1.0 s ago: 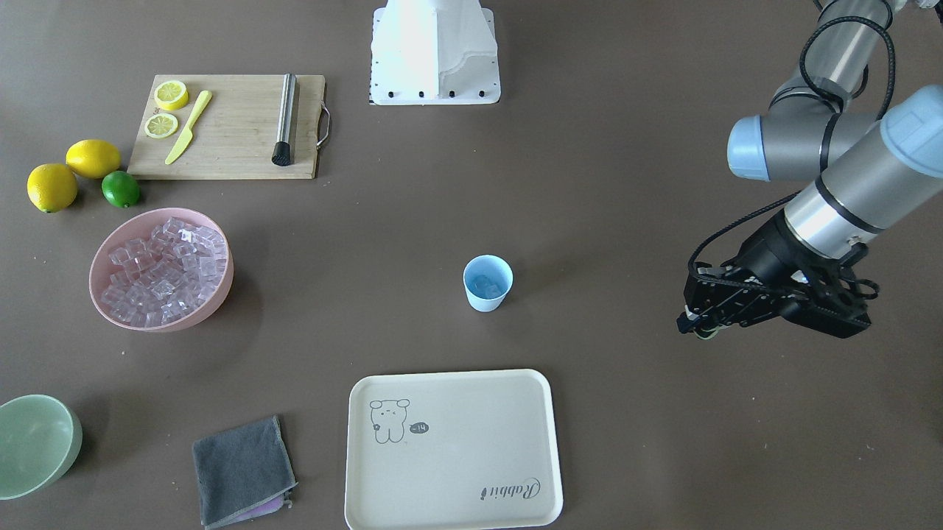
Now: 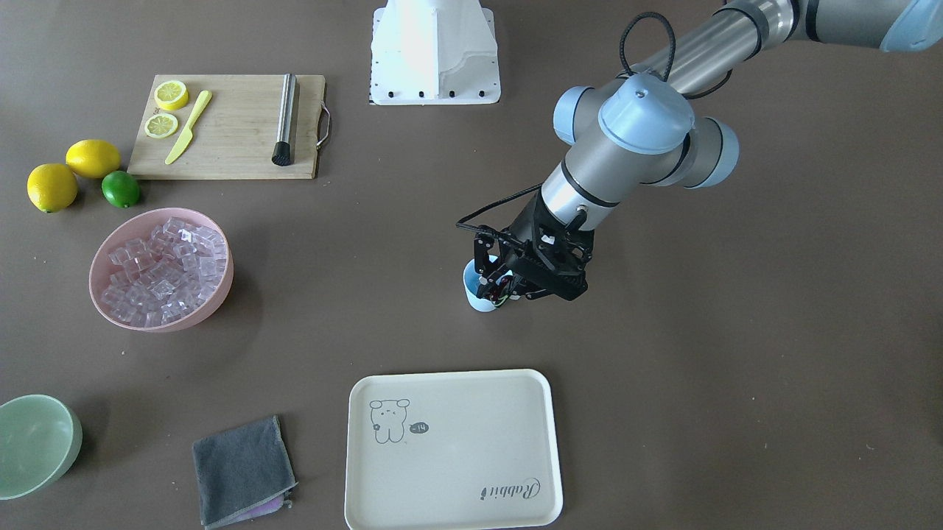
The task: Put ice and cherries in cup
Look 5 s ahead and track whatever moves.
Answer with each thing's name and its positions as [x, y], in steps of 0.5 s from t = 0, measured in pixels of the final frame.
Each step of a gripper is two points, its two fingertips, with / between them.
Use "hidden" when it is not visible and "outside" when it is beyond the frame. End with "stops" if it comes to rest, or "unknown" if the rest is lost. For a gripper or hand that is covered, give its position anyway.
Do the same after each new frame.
pair of dark cherries: [498, 297] [474, 280] [484, 281] stops
robot's left gripper: [496, 303]/[482, 296] [468, 283]/[455, 276] [482, 286]/[468, 279] [506, 293]/[472, 275] [587, 313]/[534, 287] [741, 344]/[681, 326] [920, 354]/[849, 342] outside outside outside outside

